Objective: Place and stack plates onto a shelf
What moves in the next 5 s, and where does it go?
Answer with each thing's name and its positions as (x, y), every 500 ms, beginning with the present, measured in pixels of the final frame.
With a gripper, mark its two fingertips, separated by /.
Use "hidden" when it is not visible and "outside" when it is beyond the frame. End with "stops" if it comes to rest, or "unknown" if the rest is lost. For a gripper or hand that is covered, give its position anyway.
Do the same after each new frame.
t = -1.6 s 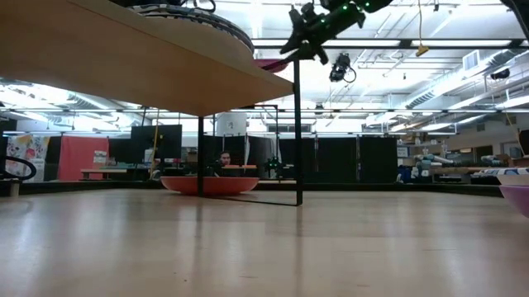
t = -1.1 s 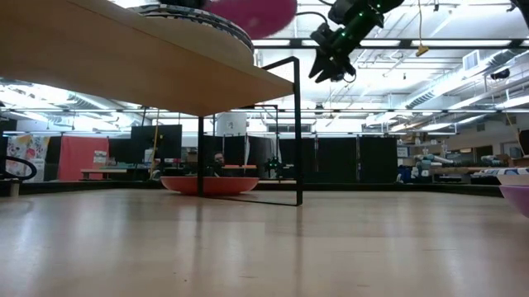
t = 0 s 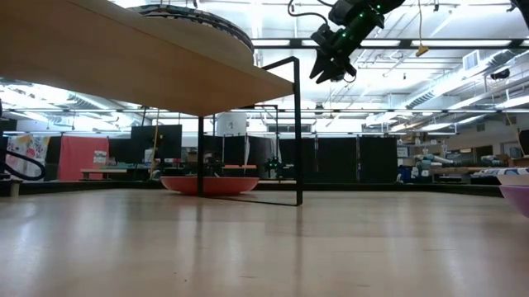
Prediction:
robot's left gripper: outside outside outside outside outside outside outside (41, 3)/outside (85, 23)/(83, 10) (113, 38)/(121, 32) (135, 71)/(144, 65)

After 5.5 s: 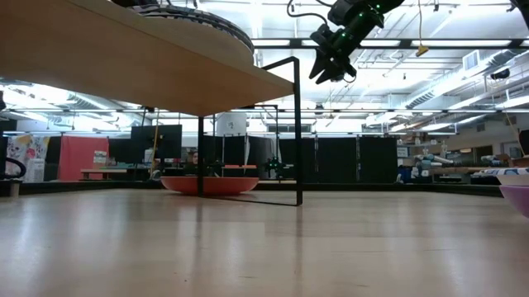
red plate: (209, 184) (209, 184) (209, 184) (209, 184) (209, 184) (209, 184) (209, 184) (209, 184) (209, 184) (212, 174) (211, 172)
robot's left gripper: (153, 116)/(163, 110) (158, 124)/(168, 118) stops
robot's right gripper: (309, 78)/(314, 83) (300, 73)/(306, 79) (291, 77)/(297, 83) (274, 108)/(280, 115) (268, 112)/(276, 119) (256, 152)/(265, 159) (251, 170)/(260, 176) (252, 177)/(261, 183) (253, 179)/(262, 184) (253, 192)/(258, 195) (253, 189)/(254, 190)

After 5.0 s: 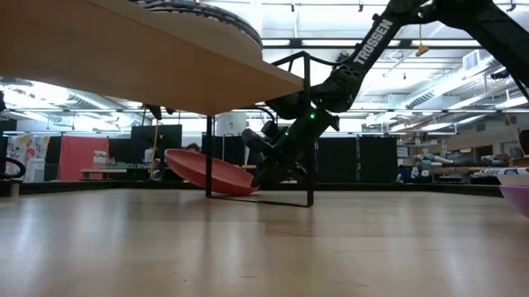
red plate: (211, 172) (208, 172) (203, 152) (205, 136) (214, 121) (250, 104) (272, 90) (269, 86) hidden hidden hidden
wooden shelf with black legs: (146, 68) (157, 67) (161, 67) stops
stack of patterned paper plates: (190, 32) (203, 28) (208, 26) stops
robot's left gripper: (159, 124)/(170, 118) (159, 124)/(170, 118) (159, 124)/(170, 118) (159, 124)/(170, 118) (159, 124)/(170, 118) (167, 120)/(177, 114) (211, 78)/(219, 71) (223, 63)/(232, 57) (223, 63)/(232, 57) (222, 64)/(230, 59) (224, 64)/(225, 63)
robot's right gripper: (253, 189)/(254, 190) (251, 183)/(252, 183) (239, 163)/(239, 163) (242, 156)/(242, 156) (243, 146)/(244, 146) (274, 114)/(275, 114) (301, 94)/(301, 94) (294, 88)/(295, 88) (289, 83)/(289, 83) (288, 81)/(289, 82) (285, 77)/(286, 78)

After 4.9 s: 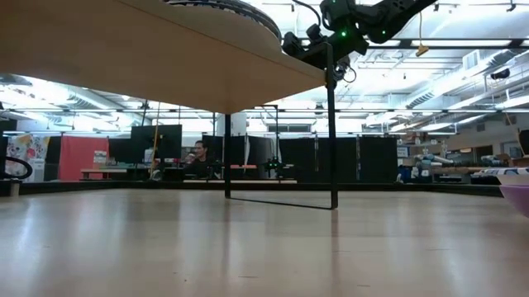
robot's left gripper: (224, 62)/(226, 61) (223, 64)/(224, 64) (224, 63)/(225, 63) (223, 57)/(223, 57) (205, 41)/(206, 40) (148, 15)/(148, 14) outside outside outside outside (68, 4)/outside
robot's right gripper: (286, 78)/(287, 79) (282, 75)/(284, 77) (275, 66)/(282, 74) (288, 40)/(292, 52) (327, 38)/(332, 48) (333, 48)/(337, 58) (330, 43)/(334, 54) stops

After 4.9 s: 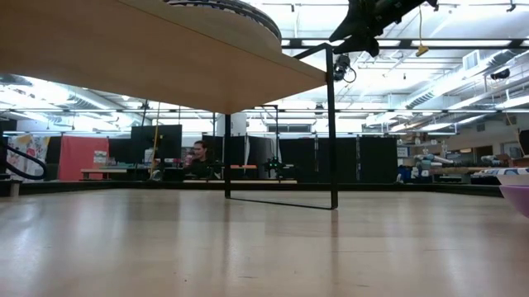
robot's left gripper: outside (73, 18)/(60, 0) (102, 19)/(90, 5) (124, 1)/outside outside (132, 10)/outside (135, 27)/(131, 18) (138, 42)/(135, 33) stops
robot's right gripper: (329, 41)/(332, 52) (329, 41)/(332, 52) (329, 41)/(332, 52) (329, 41)/(332, 52) (330, 42)/(333, 54) (344, 45)/(344, 59) (392, 45)/(388, 63) (418, 52)/(411, 68) (485, 128)/(469, 136) outside/(515, 172) outside/(511, 181)

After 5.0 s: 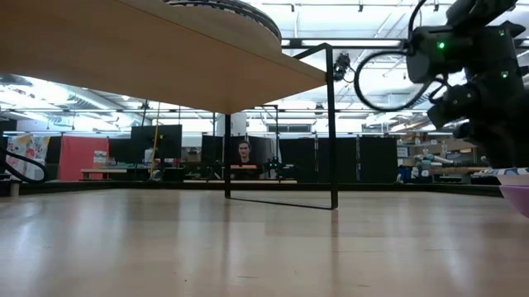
patterned paper plate: (517, 178) (514, 178) (515, 179) (488, 141) (455, 95) (415, 53) (351, 36) (287, 19) (241, 7) (222, 12) (215, 17)
robot's right gripper: outside/(511, 181) outside/(527, 193) outside (517, 173)/(517, 173) (472, 117)/(472, 117) (398, 60)/(398, 60) (333, 42)/(333, 42) (276, 25)/(277, 25) (254, 20)/(254, 21) (242, 15)/(242, 15) (242, 20)/(243, 21)

